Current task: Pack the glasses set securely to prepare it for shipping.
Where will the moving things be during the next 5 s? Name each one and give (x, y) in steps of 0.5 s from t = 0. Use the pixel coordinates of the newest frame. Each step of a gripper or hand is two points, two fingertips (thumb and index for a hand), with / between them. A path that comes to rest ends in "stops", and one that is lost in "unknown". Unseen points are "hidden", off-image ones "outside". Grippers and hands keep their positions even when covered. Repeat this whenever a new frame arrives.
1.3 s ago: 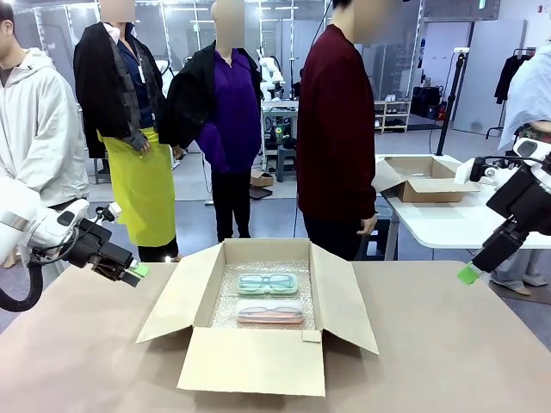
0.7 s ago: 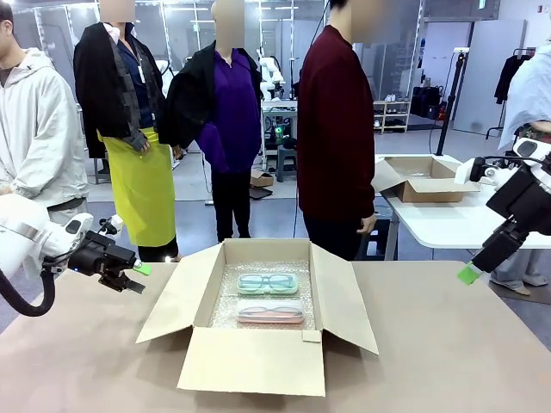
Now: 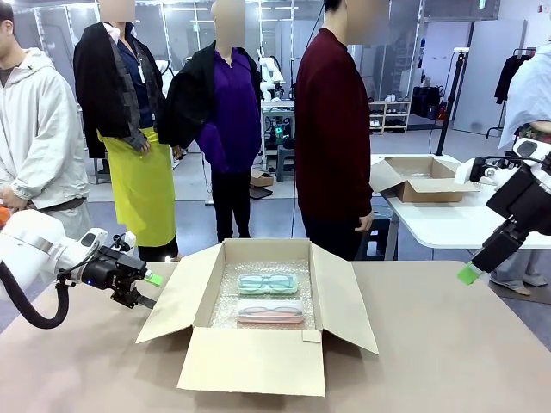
cardboard box with glasses cases: (261, 313) (261, 313) (260, 313) (259, 312) (259, 312) (233, 300) (204, 294) (168, 305) (139, 310) (124, 313) (122, 314)
empty cardboard box lined with bubble wrap: (424, 179) (424, 179) (424, 179) (425, 179) (425, 181) (425, 181) (423, 181) (416, 182) (409, 182) (374, 182) (326, 182)
green glasses case: (268, 283) (268, 283) (268, 283) (268, 283) (268, 283) (243, 275) (218, 271) (190, 278) (165, 282) (153, 284) (152, 284)
pink glasses case: (270, 311) (270, 311) (270, 311) (270, 311) (270, 311) (246, 302) (220, 297) (188, 305) (161, 309) (146, 312) (145, 312)
hand on the left: (368, 227)/(359, 231) (388, 207)/(384, 211) (424, 175)/(430, 178) (413, 185)/(413, 193) (411, 185)/(410, 194) (413, 183)/(411, 192) (411, 183)/(408, 193) (394, 188)/(392, 198) (376, 186)/(374, 195) (332, 183)/(328, 194) (277, 173)/(268, 188)
hand on the right: outside outside (400, 151)/(409, 149) (395, 163)/(400, 163) (393, 163)/(398, 162) (393, 161)/(398, 160) (392, 160)/(398, 159) (393, 163)/(399, 160) (397, 160)/(405, 156) (392, 154)/(403, 154) (370, 159)/(378, 167)
robot's left gripper: (162, 285)/(156, 305) (169, 279)/(167, 302) (170, 285)/(170, 291) (168, 283)/(168, 283) (168, 282)/(168, 283) (156, 272)/(156, 273) (118, 265)/(118, 266) (79, 277)/(79, 278) (42, 276)/(42, 277) (32, 278)/(31, 279) (32, 270)/(27, 279)

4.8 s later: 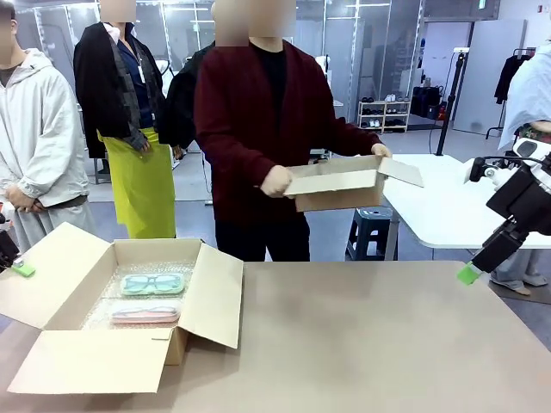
empty cardboard box lined with bubble wrap: (341, 182) (304, 182) (287, 205) (289, 240) (278, 281) (282, 302) (280, 304) stops
hand on the left: (292, 178)/(284, 193) (256, 166)/(244, 181) (205, 175)/(204, 193) (231, 188)/(218, 188) (219, 211)/(209, 206) (220, 225)/(210, 223) (255, 216)/(249, 218) (291, 206)/(288, 213) (301, 236)/(295, 244) (349, 238)/(338, 244) (356, 238)/(344, 244)
hand on the right: (381, 156)/(391, 158) (353, 164)/(359, 179) (339, 186)/(347, 188) (327, 210)/(339, 213) (310, 234)/(325, 235) (313, 249)/(326, 247) (327, 234)/(331, 237) (341, 220)/(337, 226) (347, 206)/(345, 213) outside outside
robot's left gripper: (32, 273)/(30, 278) (28, 258)/(17, 281) (13, 241)/outside (19, 243)/(1, 262) stops

